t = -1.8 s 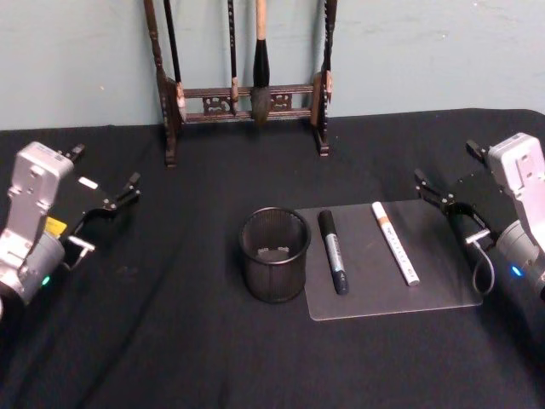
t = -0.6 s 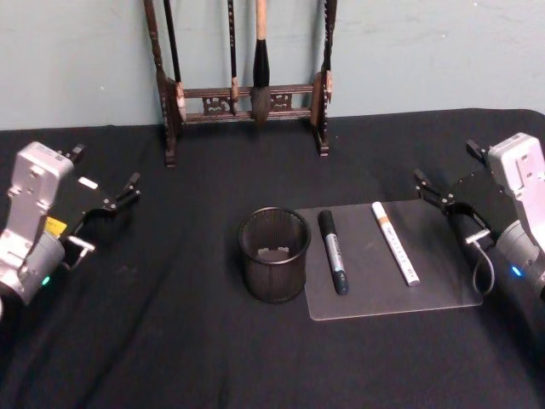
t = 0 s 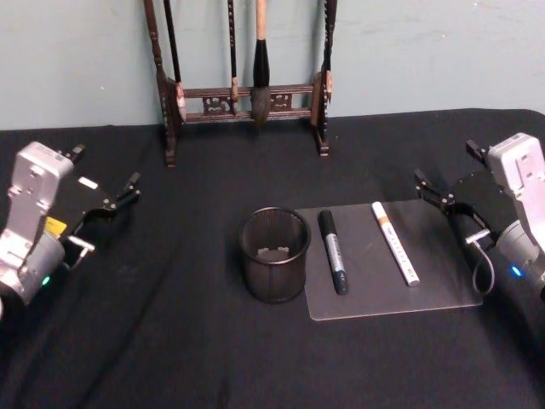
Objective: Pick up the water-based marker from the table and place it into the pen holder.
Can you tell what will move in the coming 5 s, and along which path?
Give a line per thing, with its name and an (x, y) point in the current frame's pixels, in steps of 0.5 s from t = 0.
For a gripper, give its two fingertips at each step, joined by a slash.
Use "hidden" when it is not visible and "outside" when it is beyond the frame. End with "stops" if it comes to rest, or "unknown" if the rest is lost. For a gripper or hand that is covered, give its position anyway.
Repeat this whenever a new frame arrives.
robot's right gripper: (421, 178)/(471, 150) (421, 178)/(471, 150) (415, 181)/(464, 155) (389, 198)/(433, 175) (367, 216)/(409, 194) (362, 234)/(403, 212) (365, 240)/(406, 218) (367, 243)/(408, 222) (367, 245)/(408, 224) (370, 243)/(404, 225) (380, 238)/(395, 230)

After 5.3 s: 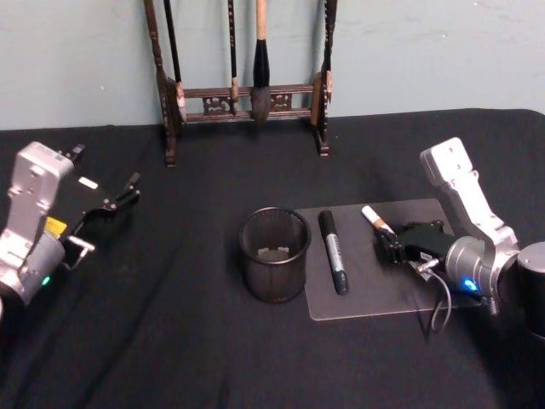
white paint marker: (396, 244) (389, 221) (369, 164) (316, 151) (275, 174) (262, 189) (260, 198) (261, 208) (258, 242) stops
robot's right gripper: (384, 236)/(392, 232) (382, 217)/(390, 212) (357, 156)/(366, 150) (306, 142)/(315, 136) (260, 167)/(268, 161) (249, 182)/(256, 176) (250, 190)/(257, 184) (250, 191)/(258, 185) (240, 196)/(263, 177) (234, 203)/(271, 173) (263, 180)/(303, 153)

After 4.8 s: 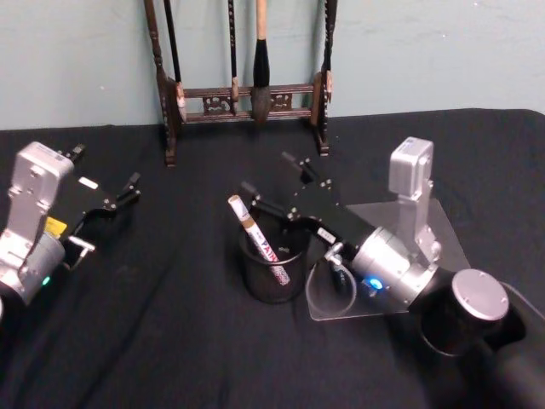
robot's right gripper: (244, 193)/(282, 164) (303, 175)/(345, 153) (325, 212)/(367, 189) (319, 233)/(360, 209) (312, 244)/(352, 219) (312, 250)/(352, 226) stops

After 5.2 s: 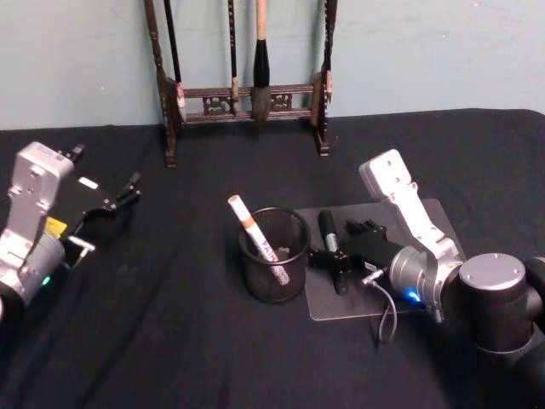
black marker: (334, 252) (334, 252) (339, 251) (339, 247) (336, 199) (331, 168) (292, 170) (271, 183) (263, 195) (260, 201) (274, 235)
robot's right gripper: (313, 252)/(350, 229) (321, 247)/(342, 234) (328, 243)/(337, 238) (328, 240)/(337, 235) (324, 191)/(333, 186) (320, 160)/(329, 154) (282, 162)/(291, 155) (257, 174)/(266, 167) (253, 186)/(261, 180) (251, 192)/(259, 186) (246, 194)/(262, 181)

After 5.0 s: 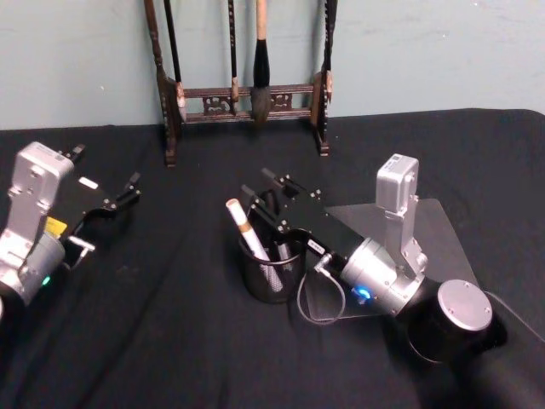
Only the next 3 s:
robot's right gripper: (246, 194)/(262, 181) (237, 202)/(271, 174) (251, 179)/(290, 150) (334, 154)/(381, 131) (372, 173)/(420, 153) stops

